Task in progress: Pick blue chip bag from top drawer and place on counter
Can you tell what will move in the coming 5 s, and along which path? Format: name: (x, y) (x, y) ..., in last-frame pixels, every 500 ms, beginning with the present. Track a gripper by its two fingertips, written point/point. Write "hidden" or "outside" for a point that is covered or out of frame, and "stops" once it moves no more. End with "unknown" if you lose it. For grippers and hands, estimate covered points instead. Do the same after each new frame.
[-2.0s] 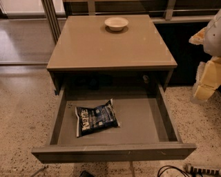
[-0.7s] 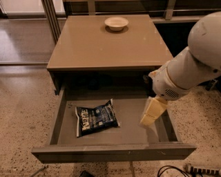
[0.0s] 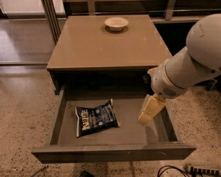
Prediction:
robot gripper: (140, 123)/(148, 72) (125, 121)/(136, 73) (107, 117)/(119, 72) (102, 121)/(113, 80) (96, 125)/(107, 89) (91, 130)/(103, 97) (88, 134)/(104, 103) (91, 133)/(106, 106) (93, 130)/(105, 109) (94, 126)/(103, 112) (96, 122)/(100, 114)

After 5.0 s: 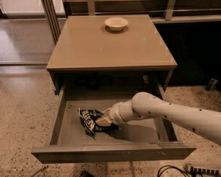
blue chip bag: (97, 121) (97, 113) (96, 104) (92, 84) (91, 62) (90, 43) (87, 35) (90, 35) (94, 35) (96, 40) (95, 47)
robot gripper: (96, 122)/(100, 114) (95, 113)/(100, 105) (94, 104)/(99, 96) (91, 85)/(97, 75) (90, 61)/(96, 50) (90, 44)/(96, 33) (86, 35)/(93, 24) (89, 35)/(95, 25) (94, 35)/(99, 27) (94, 40)/(100, 31) (94, 47)/(100, 39)

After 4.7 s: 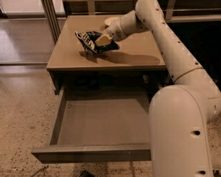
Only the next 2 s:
blue chip bag: (96, 43) (95, 50) (95, 51) (96, 49) (97, 47)
robot gripper: (95, 43)/(101, 34) (94, 50)/(100, 41) (94, 55)/(100, 43) (94, 58)/(102, 41) (94, 62)/(103, 39)

